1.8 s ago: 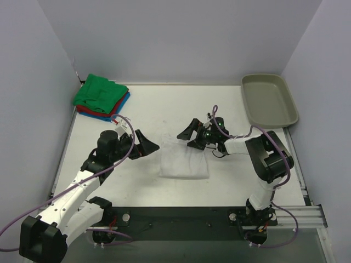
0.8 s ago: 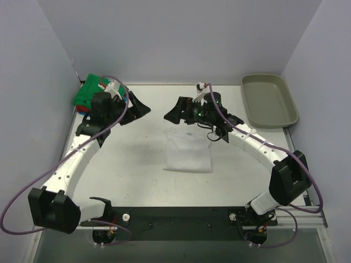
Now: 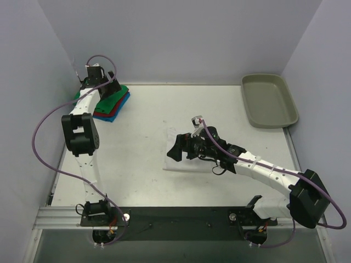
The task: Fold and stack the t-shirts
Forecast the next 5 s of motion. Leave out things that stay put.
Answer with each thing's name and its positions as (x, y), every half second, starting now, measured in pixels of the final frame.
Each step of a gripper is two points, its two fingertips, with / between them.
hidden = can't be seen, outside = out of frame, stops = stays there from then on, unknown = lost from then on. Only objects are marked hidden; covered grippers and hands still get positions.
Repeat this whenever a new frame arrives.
white t-shirt: (188, 151) (188, 151) (188, 151) (188, 151) (192, 155) (195, 158) (195, 158) (195, 158) (195, 158) (195, 158) (197, 166)
green t-shirt: (100, 94) (101, 95) (109, 97) (135, 114) (145, 131) (143, 135) stops
red t-shirt: (102, 100) (102, 100) (110, 102) (134, 120) (144, 136) (143, 141) stops
blue t-shirt: (104, 104) (104, 104) (112, 107) (135, 125) (145, 140) (144, 145) stops
robot's left gripper: (107, 96)/(120, 88) (99, 100)/(112, 92) (109, 106)/(124, 101) (138, 121)/(153, 125) (136, 142)/(153, 146) (148, 148)/(166, 148) (161, 185)/(176, 183) (169, 186)/(183, 183) (178, 180)/(189, 175) (181, 178)/(183, 177) (184, 184)/(185, 184)
robot's right gripper: (168, 154)/(181, 149) (169, 157)/(183, 153) (175, 157)/(188, 152) (185, 161)/(198, 155) (187, 164)/(200, 158) (192, 161)/(208, 156) (202, 151)/(219, 151) (204, 149)/(221, 151) (208, 148)/(224, 150) (208, 148)/(224, 150) (202, 143)/(218, 147)

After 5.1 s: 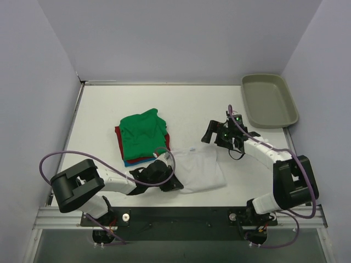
white t-shirt: (197, 170) (192, 170) (190, 171) (189, 171) (189, 173) (190, 164) (174, 145) (158, 135) (152, 134) (146, 134) (143, 135)
robot's left gripper: (182, 187)/(183, 186) (172, 184)/(173, 184) (174, 184)/(175, 184) (170, 184)/(171, 184) (167, 184)/(168, 183) (171, 178)/(171, 178) (159, 153)/(159, 153) (136, 141)/(136, 141) (131, 147)/(131, 147) (126, 150)/(126, 150) (127, 154)/(127, 154)
robot's right gripper: (202, 140)/(217, 144) (208, 146)/(222, 152) (205, 147)/(217, 153) (201, 153)/(209, 157) (208, 165)/(208, 165) (207, 150)/(207, 150) (187, 123)/(187, 123) (167, 103)/(168, 104) (159, 104)/(160, 104) (154, 111)/(155, 111) (154, 112)/(155, 112)

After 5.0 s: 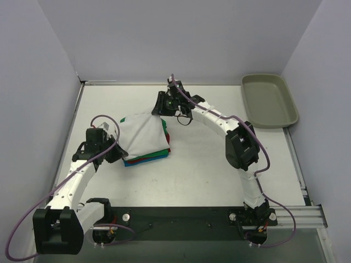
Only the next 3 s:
robot's left gripper: (127, 154)/(127, 154) (113, 152)/(128, 142) (123, 119)/(136, 109) (132, 123)/(142, 114) (128, 130)/(138, 121) (122, 125)/(133, 115) (124, 110)/(140, 106)
robot's right gripper: (153, 112)/(156, 113) (157, 112)/(173, 112) (144, 111)/(161, 110) (133, 134)/(145, 135) (139, 147)/(149, 149) (145, 146)/(158, 145) (165, 128)/(185, 123)

